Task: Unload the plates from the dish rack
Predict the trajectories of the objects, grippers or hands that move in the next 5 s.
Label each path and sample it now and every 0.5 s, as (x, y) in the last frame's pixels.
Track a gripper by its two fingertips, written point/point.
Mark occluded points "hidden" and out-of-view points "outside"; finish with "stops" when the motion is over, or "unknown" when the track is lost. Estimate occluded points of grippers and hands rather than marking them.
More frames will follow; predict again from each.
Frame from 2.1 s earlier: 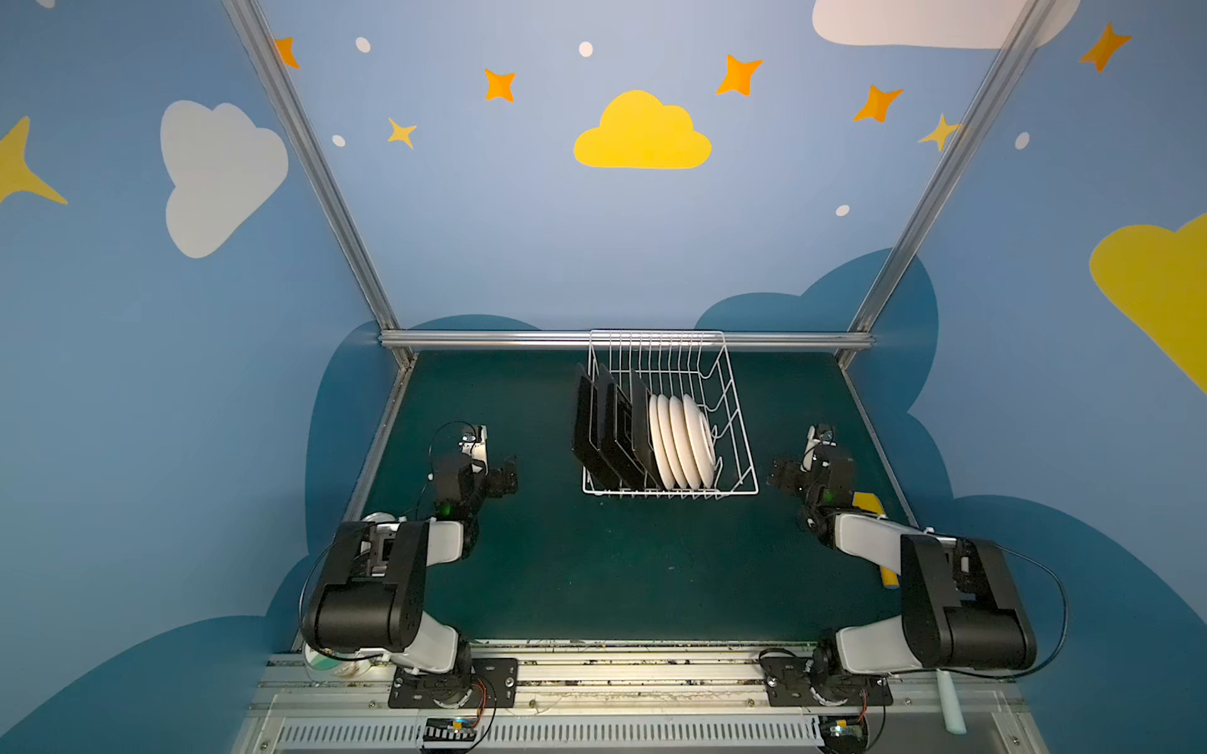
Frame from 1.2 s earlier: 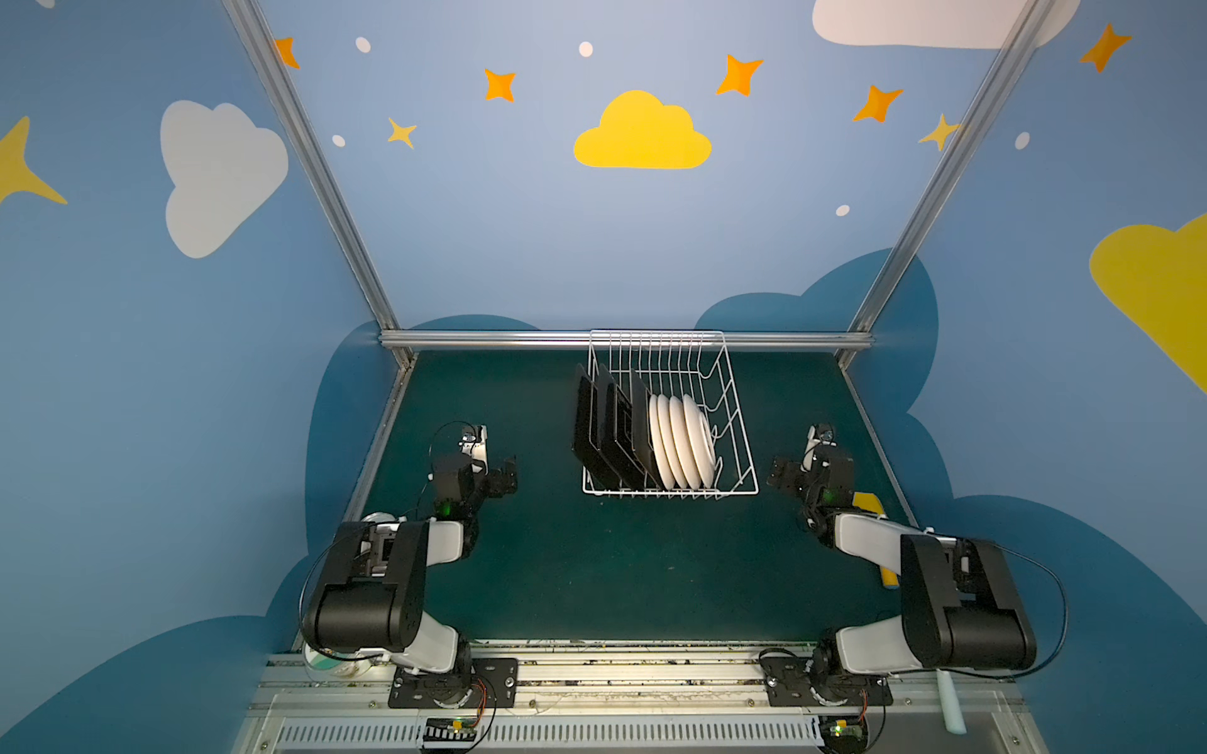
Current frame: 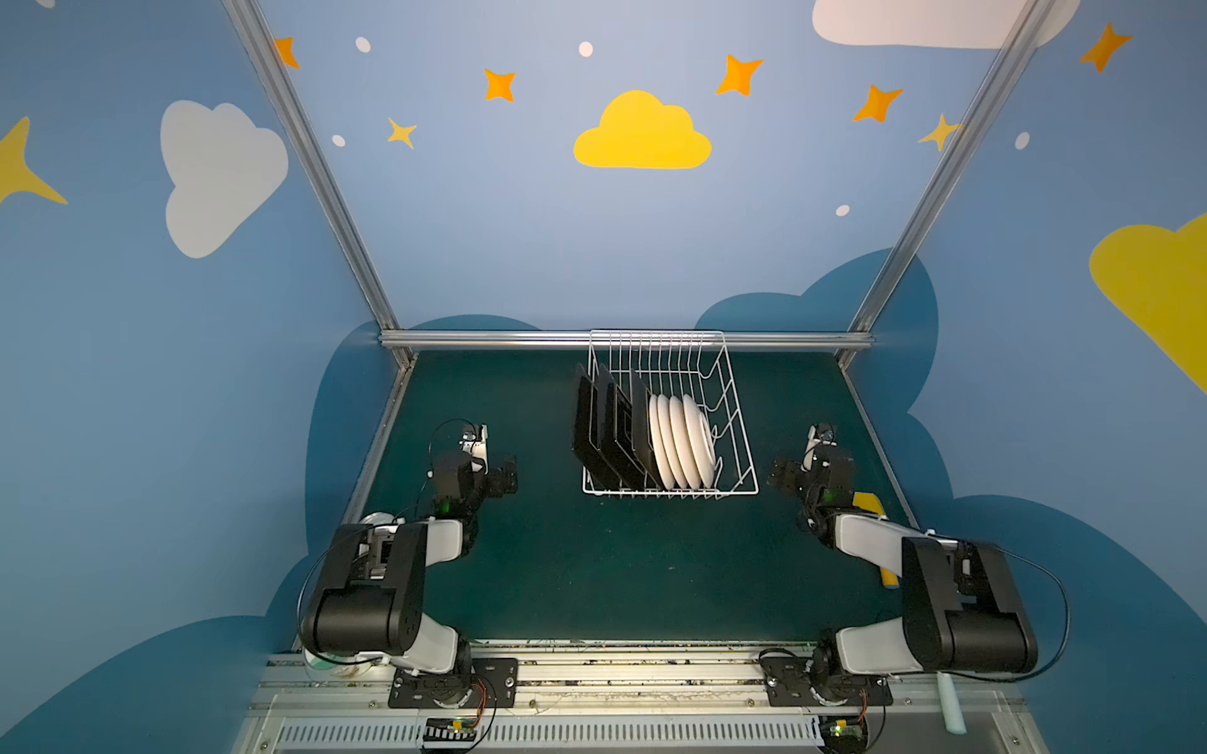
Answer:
square floral plate with black back: (592, 432) (592, 432) (592, 432) (592, 432) (592, 432) (592, 432) (593, 432) (596, 431) (593, 426) (586, 415) (578, 397)
robot's left gripper: (470, 455)/(513, 457) (453, 413)/(501, 413) (475, 361)/(522, 361) (529, 373)/(569, 369) (559, 410)/(583, 405) (573, 416)/(590, 412) (584, 420)/(592, 418) (591, 418)/(595, 416) (589, 415)/(593, 413) (581, 404)/(584, 402) (564, 382)/(568, 380)
robot's right gripper: (777, 458)/(821, 467) (792, 434)/(841, 444) (795, 388)/(845, 394) (762, 366)/(804, 361) (752, 372)/(790, 367) stops

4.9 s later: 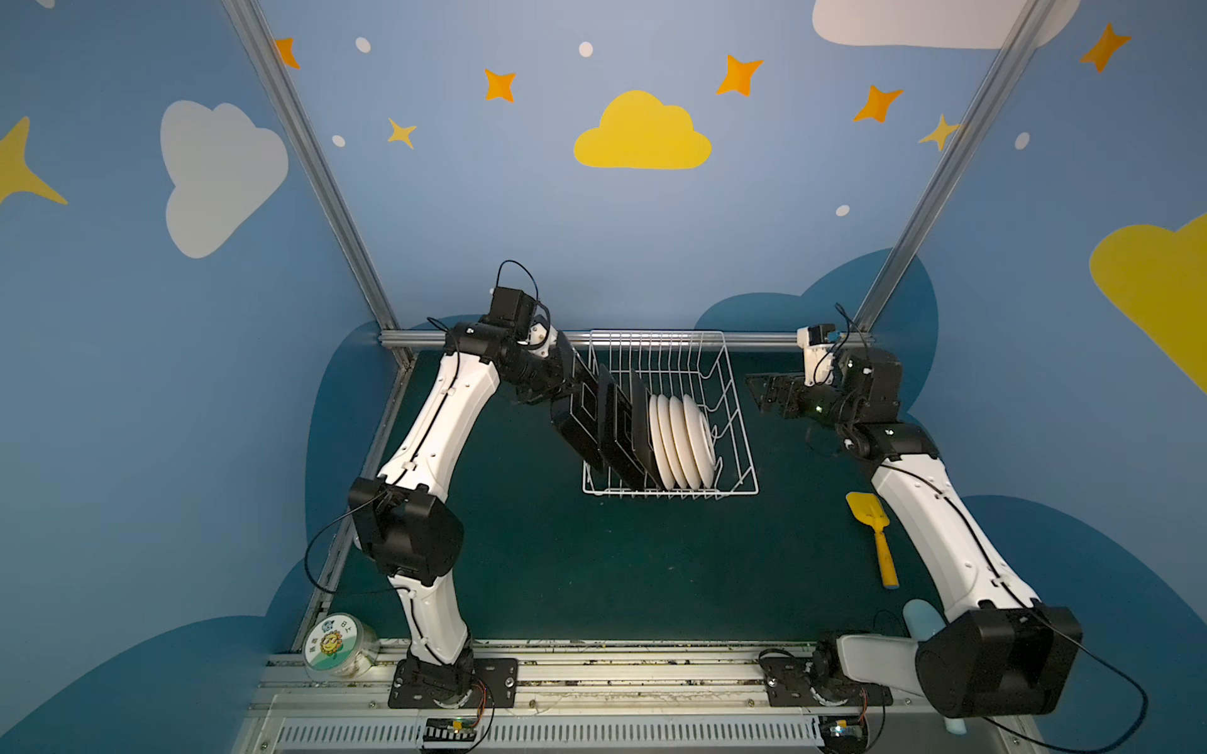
square floral plate with black back: (577, 402) (583, 380) (588, 359) (594, 337) (617, 341) (626, 344) (629, 355) (631, 356) (657, 338) stops
robot's left gripper: (571, 388)/(574, 387) (548, 354)/(552, 353) (559, 348)/(563, 350) (578, 349)/(581, 353) (602, 360)/(604, 364) (612, 360)/(613, 364) (618, 371)/(618, 375) (614, 344)/(623, 381) (598, 337)/(619, 384) (530, 319)/(577, 345) (578, 347)/(599, 337)
robot's right gripper: (747, 378)/(786, 375) (745, 375)/(783, 373) (742, 328)/(769, 344) (717, 299)/(730, 323) (680, 310)/(690, 332) (657, 332)/(669, 348) (659, 352)/(662, 355) (659, 348)/(661, 351) (685, 339)/(686, 342) (703, 325)/(704, 328) (696, 330)/(697, 332)

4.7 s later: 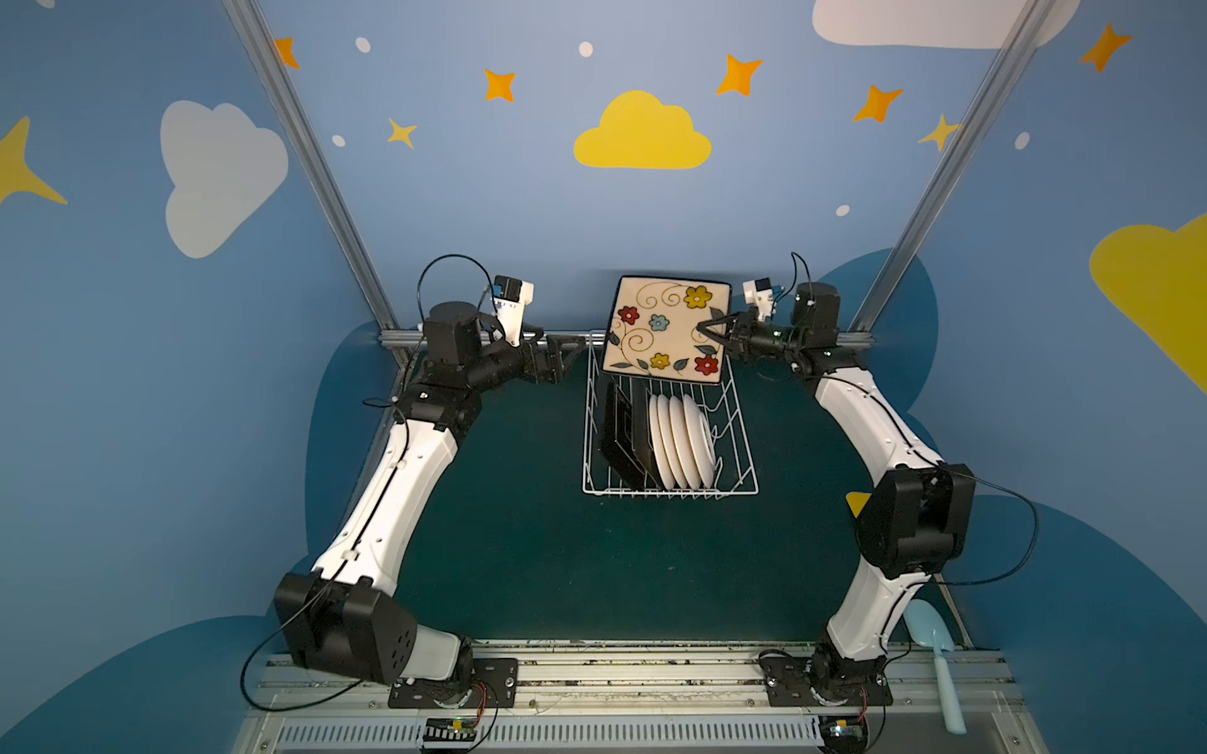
square floral plate with black back: (668, 328) (658, 336) (653, 340) (653, 342) (647, 344) (616, 336) (552, 331) (509, 365) (504, 406) (506, 410) (509, 415)
robot's left gripper: (542, 329)/(581, 339) (593, 351)/(608, 335) (621, 343)/(627, 335) (625, 344)/(626, 342) (623, 350)/(624, 348) (594, 345)/(596, 342) (521, 327)/(523, 324) (475, 362)/(478, 360) (483, 405)/(486, 403) (489, 408)/(492, 407) (486, 414)/(493, 411)
robot's right gripper: (700, 325)/(701, 327) (692, 331)/(692, 333) (685, 335)/(685, 336) (684, 336)/(684, 338) (687, 329)/(692, 343) (696, 349)/(719, 354) (678, 392)/(707, 375) (671, 393)/(702, 374) stops

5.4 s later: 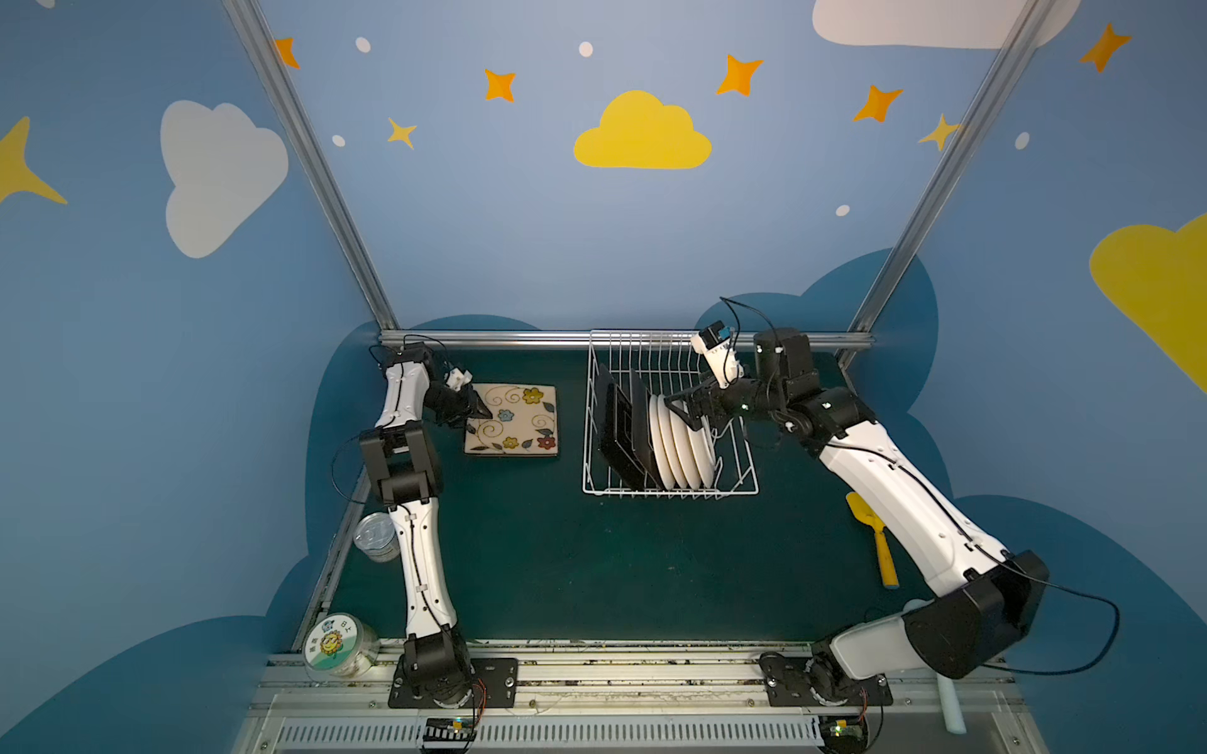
robot's left gripper: (479, 423)/(491, 417) (473, 425)/(494, 414) (463, 418)/(493, 400) (500, 364)/(532, 351) (549, 390)/(582, 383) (580, 410)/(606, 407) (595, 417)/(617, 415) (604, 416)/(621, 414) (609, 415)/(619, 413) (615, 414)/(621, 412) (618, 411)/(623, 410)

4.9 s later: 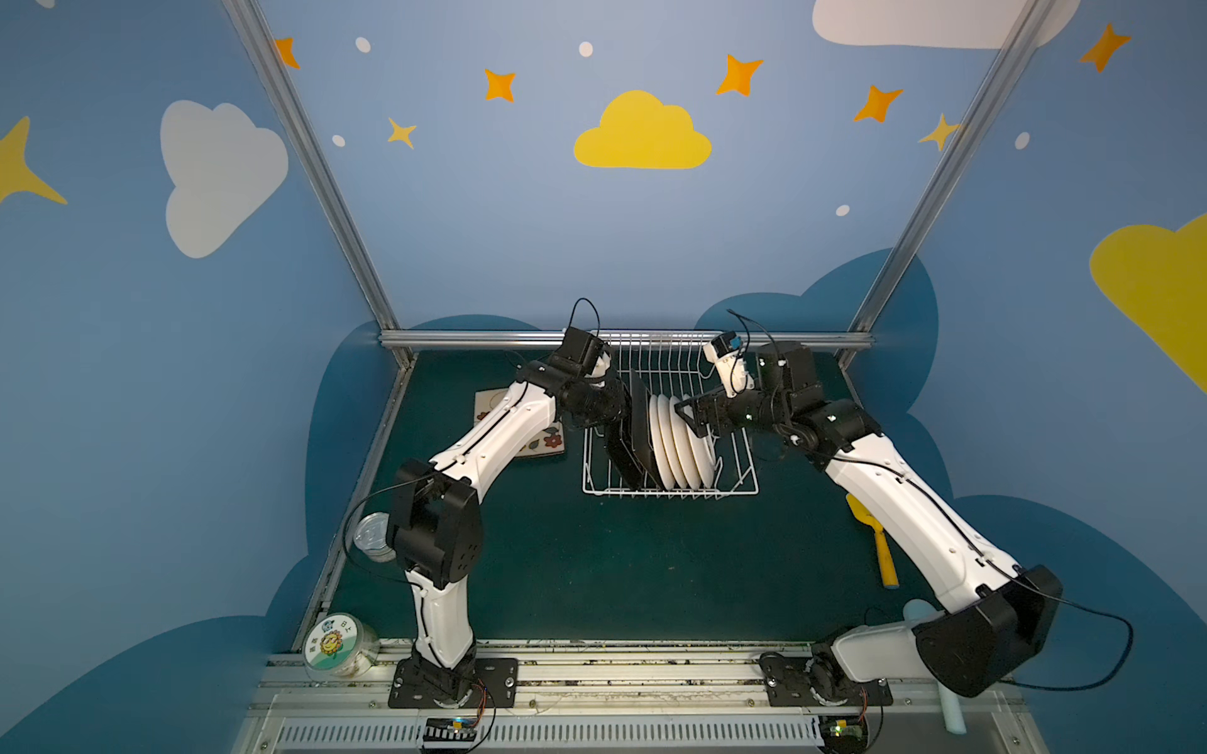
square floral plate with black back: (624, 430) (622, 428) (619, 422) (613, 411) (596, 400) (585, 377) (592, 363) (610, 370) (626, 370) (632, 364) (636, 364)
robot's left gripper: (618, 412)/(623, 411) (619, 409)/(623, 408) (617, 404)/(622, 404) (610, 395)/(615, 393) (590, 389)/(595, 388) (580, 365)/(585, 364) (592, 360)/(596, 362) (604, 375)/(607, 380) (619, 388)/(620, 393) (629, 378)/(630, 383) (632, 381)/(633, 385)
robot's right gripper: (677, 407)/(713, 391) (676, 404)/(712, 388) (676, 402)/(712, 386) (675, 402)/(712, 386) (674, 401)/(710, 386) (676, 395)/(712, 384) (694, 366)/(724, 373) (692, 336)/(710, 358) (676, 334)/(689, 359) (661, 361)/(674, 378) (663, 362)/(669, 370)

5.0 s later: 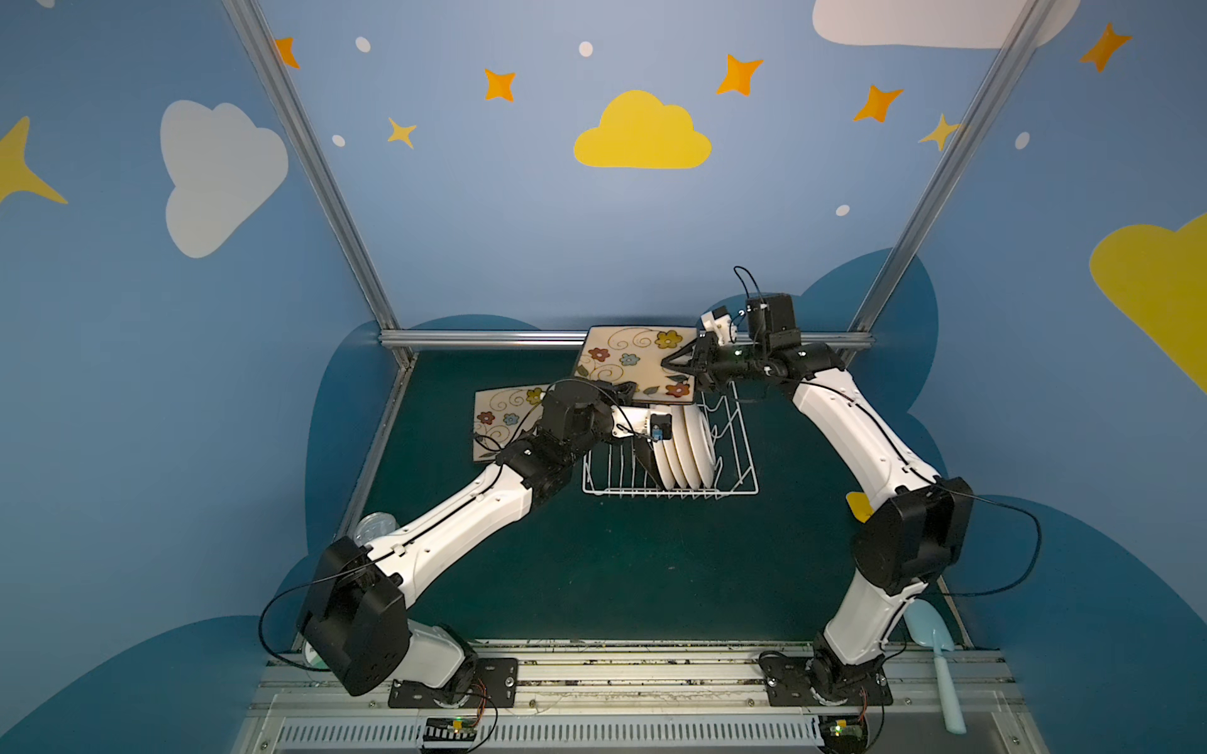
square floral plate with black back: (636, 364) (636, 360) (651, 358) (657, 349) (658, 348) (656, 350) stops
robot's left gripper: (632, 381)/(633, 385) (631, 376)/(632, 382) (617, 346)/(632, 393) (554, 346)/(594, 386) (532, 331)/(571, 334) (578, 346)/(596, 326) (614, 354)/(626, 335) (625, 357)/(631, 345) (628, 359)/(632, 351) stops
robot's right gripper: (663, 362)/(669, 371) (664, 359)/(666, 364) (676, 358)/(678, 362) (689, 345)/(690, 349) (688, 347)/(689, 351) (686, 349)/(687, 353) stops

